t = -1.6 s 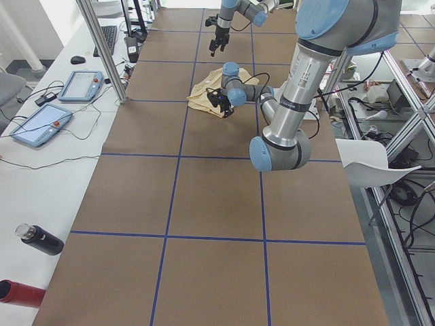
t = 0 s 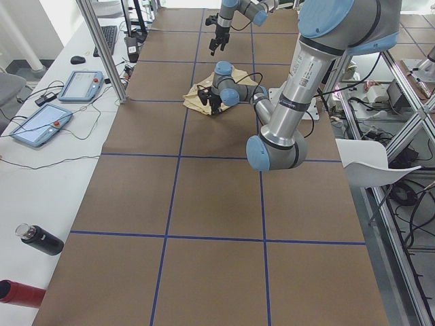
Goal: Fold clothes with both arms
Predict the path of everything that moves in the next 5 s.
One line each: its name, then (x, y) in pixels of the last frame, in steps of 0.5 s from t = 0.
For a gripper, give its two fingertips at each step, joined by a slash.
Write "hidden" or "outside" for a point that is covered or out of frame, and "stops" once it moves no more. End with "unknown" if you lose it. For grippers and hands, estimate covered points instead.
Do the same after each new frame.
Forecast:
pale yellow shirt: (217, 92) (208, 97) (203, 100) (202, 101) (202, 101) (202, 101) (202, 101) (203, 101) stops
robot's left gripper: (210, 114)/(210, 113) (180, 108)/(180, 107) (166, 106)/(165, 105) (168, 106)/(167, 99) (168, 106)/(167, 99) (169, 105)/(167, 98) (169, 104)/(167, 97) (169, 104)/(167, 97) (173, 100)/(171, 92) (207, 101)/(204, 93) (235, 109)/(228, 96)
robot's right gripper: (213, 55)/(221, 51) (214, 58)/(223, 53) (214, 68)/(223, 64) (218, 82)/(227, 78) (224, 87)/(233, 83) (226, 90)/(234, 85) (227, 90)/(234, 86) (230, 88)/(231, 87) (233, 84)/(233, 84) (238, 82)/(238, 82) (238, 82)/(238, 82)

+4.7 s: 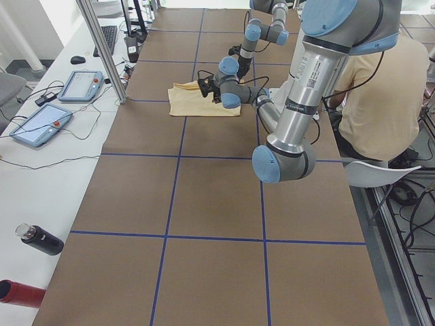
pale yellow shirt: (205, 98) (205, 98) (205, 98) (205, 98) (206, 98) (206, 98) (213, 96) (218, 95) (215, 95) (211, 95) (207, 96)
robot's left gripper: (217, 102)/(214, 93) (238, 111)/(231, 98) (243, 116)/(237, 105) (242, 116)/(237, 108) (241, 115)/(237, 110) (239, 111)/(239, 111) (249, 101)/(249, 101) (252, 92)/(252, 91) (225, 90)/(225, 89) (207, 96)/(207, 96) (194, 102)/(193, 102)
robot's right gripper: (238, 82)/(238, 82) (238, 82)/(238, 82) (238, 82)/(239, 82) (238, 82)/(239, 82) (238, 82)/(239, 82) (239, 82)/(239, 82) (249, 78)/(249, 78) (249, 68)/(250, 68) (224, 69)/(224, 69) (210, 72)/(210, 71) (197, 77)/(197, 77)

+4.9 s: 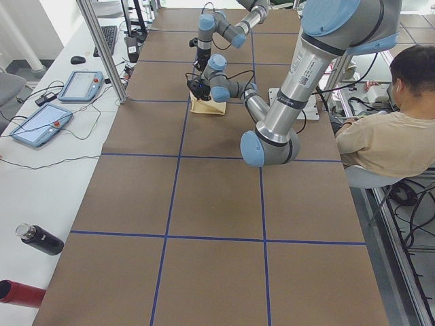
pale yellow shirt: (208, 96) (204, 96) (199, 96) stops
robot's left gripper: (196, 101)/(196, 100) (182, 111)/(179, 104) (180, 113)/(175, 99) (177, 124)/(177, 108) (163, 150)/(170, 133) (140, 186)/(154, 169) (132, 206)/(148, 187) (149, 203)/(162, 183) (170, 201)/(180, 180) (166, 199)/(176, 177) (162, 192)/(174, 171)
robot's right gripper: (199, 77)/(199, 77) (179, 77)/(183, 75) (172, 65)/(182, 60) (175, 43)/(183, 38) (186, 20)/(190, 15) (194, 6)/outside (196, 3)/outside (201, 3)/outside (208, 6)/(210, 1) (210, 8)/(211, 3) (211, 9)/(211, 6)

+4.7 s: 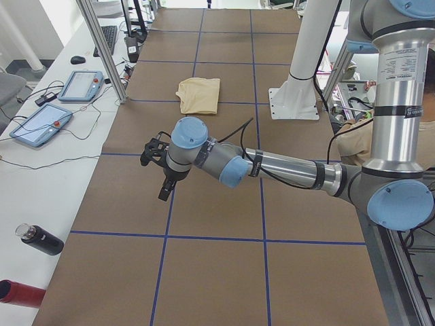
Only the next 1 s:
robot's left gripper: (164, 197)/(175, 176) (162, 189)/(174, 168) (161, 186)/(173, 166)

